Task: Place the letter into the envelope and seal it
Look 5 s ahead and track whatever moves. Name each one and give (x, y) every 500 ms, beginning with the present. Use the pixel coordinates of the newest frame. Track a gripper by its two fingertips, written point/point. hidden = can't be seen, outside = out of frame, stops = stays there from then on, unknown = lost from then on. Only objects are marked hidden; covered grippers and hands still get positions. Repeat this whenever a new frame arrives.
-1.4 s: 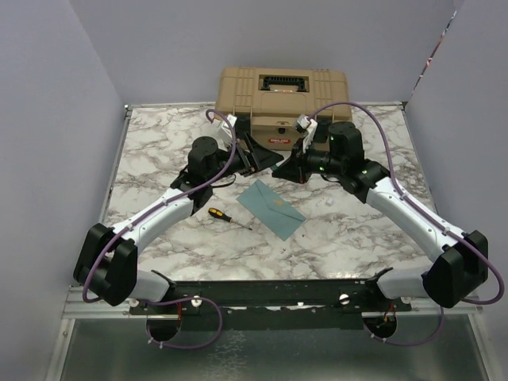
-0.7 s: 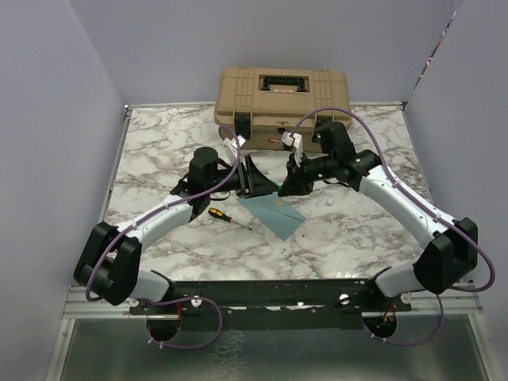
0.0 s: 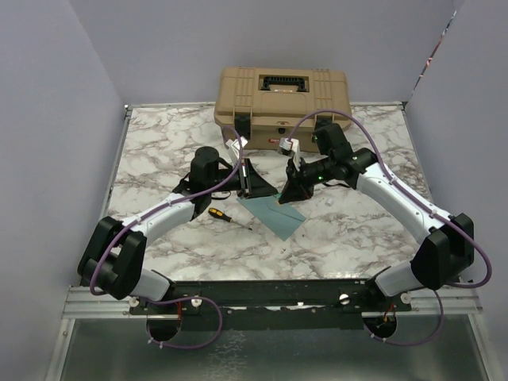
green and white glue stick: (275, 194) (262, 190) (248, 185) (235, 180) (232, 181) (236, 183) (237, 185) stops
small white glue cap: (329, 202) hidden hidden hidden hidden hidden (306, 236) (310, 256) (314, 255) stops
robot's left gripper: (276, 192)/(277, 191) (243, 174)/(245, 173) (233, 177)/(235, 176) (233, 178)/(235, 177) (229, 177)/(231, 176) (233, 181)/(235, 180) (235, 182)/(237, 181) stops
robot's right gripper: (280, 199)/(280, 197) (293, 177)/(310, 169) (322, 197)/(337, 201) (325, 200)/(337, 205) (329, 200)/(334, 202) (321, 207)/(324, 208) (304, 235)/(307, 237) (309, 255)/(312, 257) (311, 253)/(316, 256) (308, 249)/(321, 258) (311, 225)/(328, 233)

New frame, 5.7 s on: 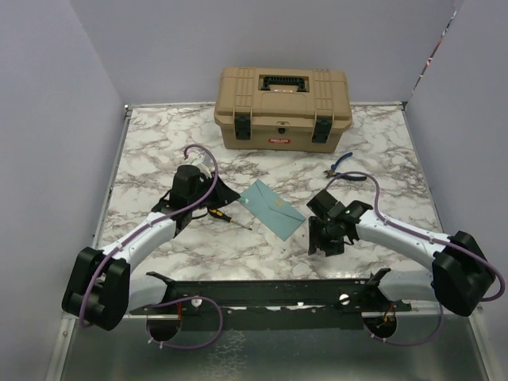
green and white glue stick: (240, 198) (242, 199) (244, 200) (249, 193) (260, 169) (260, 169) (260, 170) (262, 170) stops
small white glue cap: (314, 254) hidden hidden hidden (277, 171) (277, 171) (276, 172) (274, 173) (275, 170) (278, 168) (280, 166)
robot's left gripper: (237, 196)/(239, 195) (239, 196)/(241, 196) (240, 197)/(242, 197) (246, 191)/(247, 191) (256, 166)/(257, 166) (255, 164)/(256, 164) (255, 167)/(256, 167) (257, 167)/(258, 167) (257, 164)/(258, 163) stops
robot's right gripper: (310, 252)/(326, 253) (311, 253)/(321, 253) (314, 252)/(318, 252) (291, 208)/(294, 209) (279, 167)/(281, 168) (278, 171)/(279, 172) (278, 172)/(280, 172) (275, 173)/(277, 174) (278, 169)/(279, 169) (282, 165)/(283, 165) (283, 164)/(284, 163)

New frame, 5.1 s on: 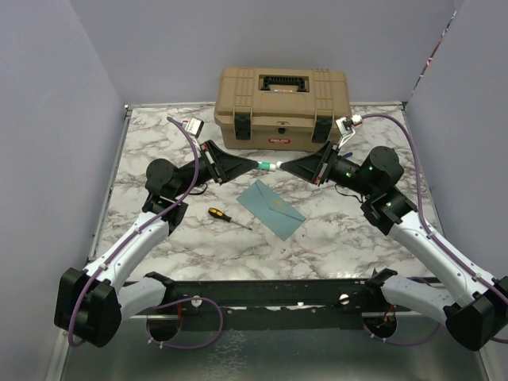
green and white glue stick: (263, 166) (263, 165) (262, 162) (262, 159) (265, 157) (269, 154) (269, 157) (271, 167) (282, 177) (288, 181) (290, 183)
robot's left gripper: (258, 162)/(258, 162) (258, 161)/(258, 161) (257, 160)/(257, 160) (256, 157)/(256, 157) (262, 155)/(262, 156) (265, 152)/(265, 153) (268, 150)/(268, 150) (252, 173)/(267, 172) (232, 183)/(254, 180) (234, 176)/(257, 174) (219, 174)/(245, 171)
robot's right gripper: (282, 164)/(283, 164) (279, 165)/(280, 165) (278, 162)/(279, 163) (274, 161)/(274, 161) (277, 158)/(277, 159) (278, 155)/(277, 156) (276, 161)/(276, 161) (283, 170)/(285, 171) (289, 179)/(292, 180) (289, 183)/(293, 184) (292, 179)/(315, 182)

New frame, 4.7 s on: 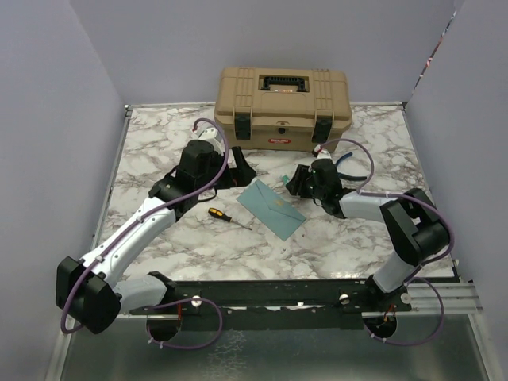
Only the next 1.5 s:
robot's left gripper: (231, 175)/(255, 173) (200, 173)/(228, 169) (151, 165)/(183, 157) (154, 164)/(187, 160)
robot's right gripper: (288, 184)/(300, 186) (304, 169)/(330, 175) (351, 163)/(384, 171) (379, 153)/(412, 158)

